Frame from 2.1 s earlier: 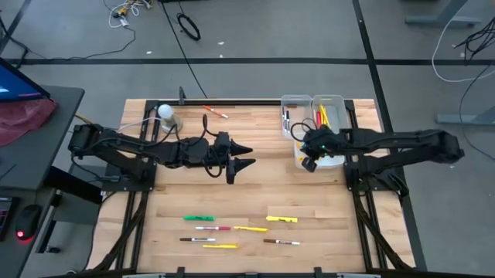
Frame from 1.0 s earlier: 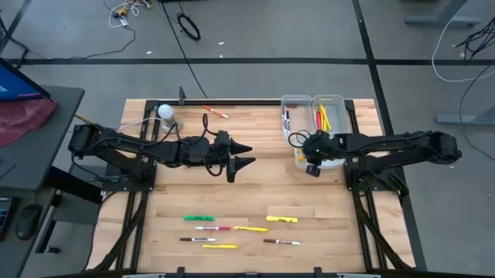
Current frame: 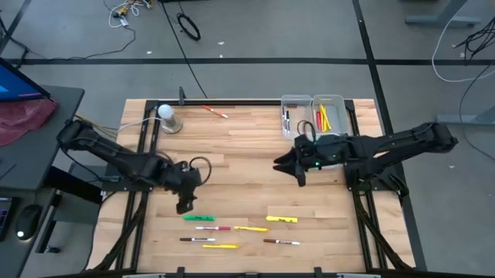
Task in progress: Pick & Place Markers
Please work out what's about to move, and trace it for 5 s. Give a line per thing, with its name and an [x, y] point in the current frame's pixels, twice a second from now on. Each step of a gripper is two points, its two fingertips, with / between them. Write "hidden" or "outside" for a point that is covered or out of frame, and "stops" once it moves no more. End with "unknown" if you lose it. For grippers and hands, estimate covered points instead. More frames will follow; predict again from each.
green highlighter: [199, 218] [199, 218] [199, 218] [199, 217] [207, 208] [228, 190] [247, 166] [251, 159] [251, 159] [273, 153] [297, 148]
robot's left gripper: [195, 187]/[197, 198] [194, 201]/[195, 212] [191, 209]/[189, 220] [191, 209]/[189, 220] [193, 213]/[193, 217] [214, 200]/[215, 203] [241, 169]/[242, 173] [245, 162]/[246, 166] [245, 161]/[246, 167] [245, 152]/[249, 166] [245, 151]/[249, 166]
robot's right gripper: [273, 167]/[274, 161] [277, 151]/[276, 147] [279, 159]/[277, 151] [277, 162]/[275, 154] [275, 168]/[275, 162] [269, 181]/[271, 176] [248, 180]/[249, 168] [248, 160]/[249, 151] [249, 157]/[249, 154] [270, 147]/[271, 145] [308, 137]/[310, 135]

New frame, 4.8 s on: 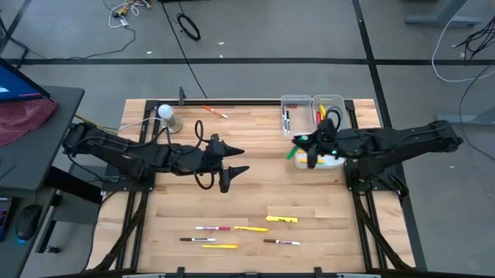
green highlighter: [297, 148] hidden [325, 148] [322, 154] [319, 159] stops
robot's right gripper: [292, 140]/[294, 138] [323, 137]/[325, 136] [320, 144]/[322, 142] [314, 152]/[316, 150] [309, 150]/[315, 144] [296, 143]/[301, 138] [292, 193]/[292, 190] [301, 227]/[300, 219] [294, 235]/[292, 220] [289, 234]/[288, 223] [289, 232]/[288, 222]

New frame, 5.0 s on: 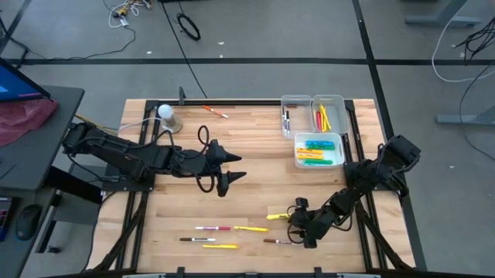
yellow highlighter: [282, 216] [282, 217] [282, 217] [283, 216] [287, 208] [301, 177] [325, 143] [330, 136] stops
robot's left gripper: [242, 158]/[246, 172] [242, 158]/[246, 172] [242, 158]/[246, 172] [242, 158]/[246, 172] [242, 158]/[246, 172] [241, 153]/[247, 167] [241, 144]/[247, 156] stops
robot's right gripper: [289, 232]/[288, 222] [287, 239]/[285, 229] [281, 230]/[279, 216] [285, 220]/[285, 213] [286, 215]/[286, 213] [303, 180]/[304, 177] [331, 146]/[332, 143] [334, 138]/[334, 136] stops

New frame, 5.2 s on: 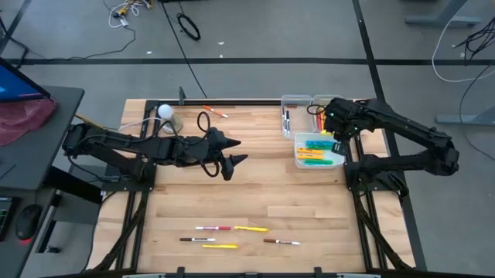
yellow highlighter: [333, 133] [326, 138] [319, 143] [314, 148] stops
robot's left gripper: [241, 143]/[247, 155] [241, 143]/[247, 155] [241, 143]/[247, 155] [241, 143]/[247, 155] [241, 142]/[247, 155] [241, 142]/[247, 155] [241, 142]/[247, 155] [243, 140]/[250, 152] [245, 138]/[251, 148] [246, 136]/[252, 144] [222, 173]/[225, 180]
robot's right gripper: [337, 137]/[338, 134] [336, 147]/[337, 145] [320, 147]/[320, 145] [315, 151]/[317, 145] [307, 148]/[311, 143] [300, 160]/[302, 156] [287, 168]/[287, 165] [298, 187]/[298, 183] [299, 183]/[300, 179] [299, 182]/[300, 177] [298, 178]/[299, 174]

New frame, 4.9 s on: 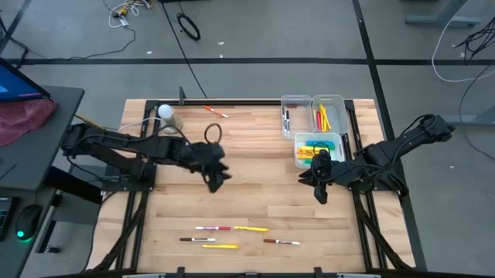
white marker with pink cap: [213, 228] [213, 228] [213, 228] [213, 228] [213, 228] [215, 221] [232, 167] [236, 159] [240, 150] [258, 137] [299, 107]
robot's left gripper: [229, 169]/[232, 176] [200, 193]/[199, 199] [205, 212]/[201, 225] [211, 217]/[209, 229] [213, 221]/[211, 230] [212, 220]/[212, 221] [231, 169]/[231, 171] [241, 150]/[242, 152] [242, 148]/[242, 150] [240, 144]/[242, 150] [238, 144]/[241, 152]
robot's right gripper: [299, 181]/[300, 176] [292, 177]/[294, 174] [283, 189]/[285, 186] [287, 190]/[288, 186] [289, 192]/[290, 188] [289, 190]/[290, 186] [276, 171]/[277, 168] [252, 150]/[254, 141] [242, 144]/[242, 136] [257, 131]/[257, 129] [298, 102]/[299, 101]

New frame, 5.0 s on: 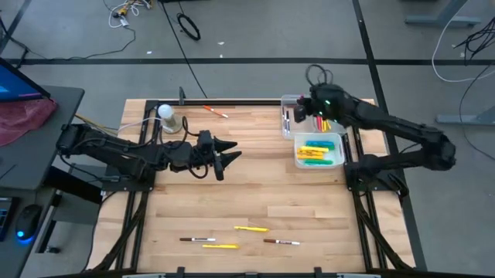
white marker with pink cap: [299, 107] [292, 118] stops
white marker with dark brown cap: [197, 239] [197, 239] [197, 239] [197, 239] [197, 239] [197, 239] [198, 236] [202, 223] [207, 214] [208, 207] [222, 197]
robot's left gripper: [238, 144]/[242, 152] [238, 144]/[241, 152] [237, 140]/[241, 148] [237, 142]/[241, 150] [215, 200]/[213, 210] [189, 230]/[187, 240] [195, 242]/[193, 253] [199, 243]/[197, 254] [207, 208]/[207, 218] [206, 206]/[205, 210] [210, 207]/[210, 209]
robot's right gripper: [297, 101]/[298, 101] [294, 108]/[295, 108] [291, 113]/[295, 113] [289, 112]/[294, 109] [286, 152]/[287, 149] [281, 160]/[282, 158] stops

